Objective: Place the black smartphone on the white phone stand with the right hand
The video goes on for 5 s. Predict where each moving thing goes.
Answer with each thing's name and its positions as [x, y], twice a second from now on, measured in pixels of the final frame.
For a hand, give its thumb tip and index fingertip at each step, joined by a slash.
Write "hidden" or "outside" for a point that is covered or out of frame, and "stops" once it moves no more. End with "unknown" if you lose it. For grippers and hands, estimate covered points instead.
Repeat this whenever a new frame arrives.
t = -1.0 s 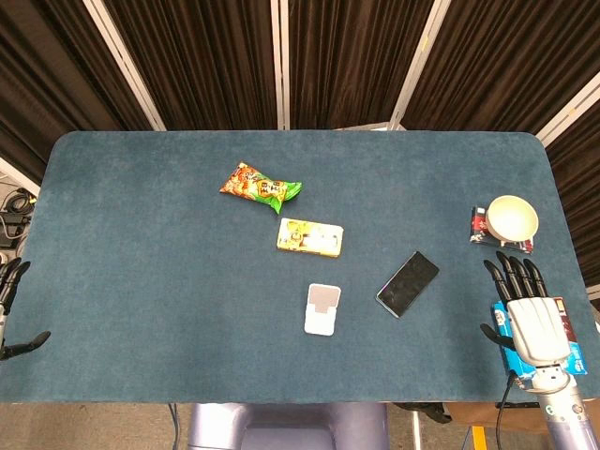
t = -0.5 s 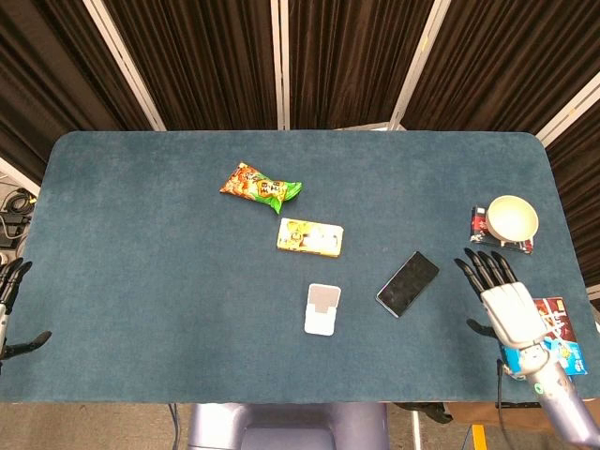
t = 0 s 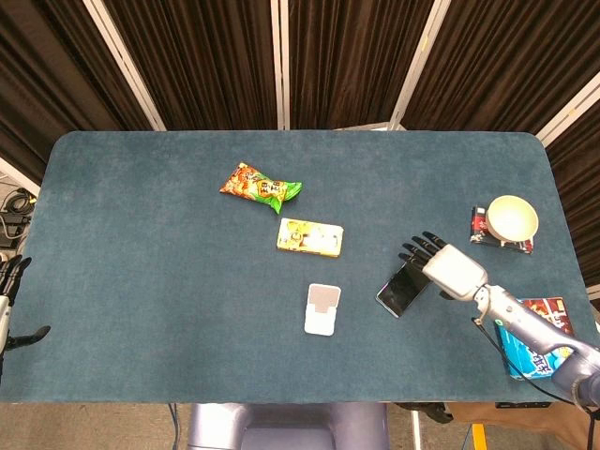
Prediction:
black smartphone: [408, 284] [408, 284] [408, 284] [411, 289] [416, 284] [403, 271] [363, 272] [336, 281] [330, 286] [330, 290] [328, 292]
left robot hand: [49, 327]/[30, 259] [50, 326]/[33, 258] [52, 326]/[37, 259] [54, 328]/[39, 260] [57, 330]/[42, 262] [55, 330]/[40, 260] [52, 329]/[36, 260] stops
right robot hand: [441, 293]/[399, 255] [422, 296]/[388, 271] [419, 295]/[388, 277] [421, 298]/[392, 278] [427, 295]/[403, 273] [417, 280]/[386, 262] [387, 268]/[349, 254] [361, 274]/[320, 263] [354, 279]/[312, 270] [353, 282]/[311, 275] [352, 284]/[308, 278]

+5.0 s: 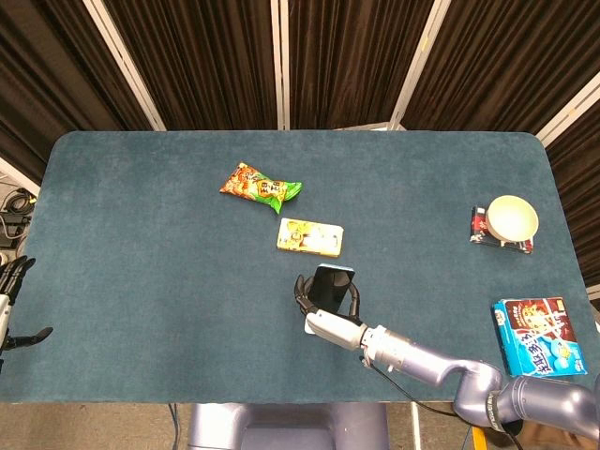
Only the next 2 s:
black smartphone: [328, 292] [315, 291] [323, 291] stops
right robot hand: [352, 284]/[308, 278] [337, 288]/[288, 280] [351, 283]/[304, 272] [357, 271]/[347, 239] [460, 297]/[454, 233]

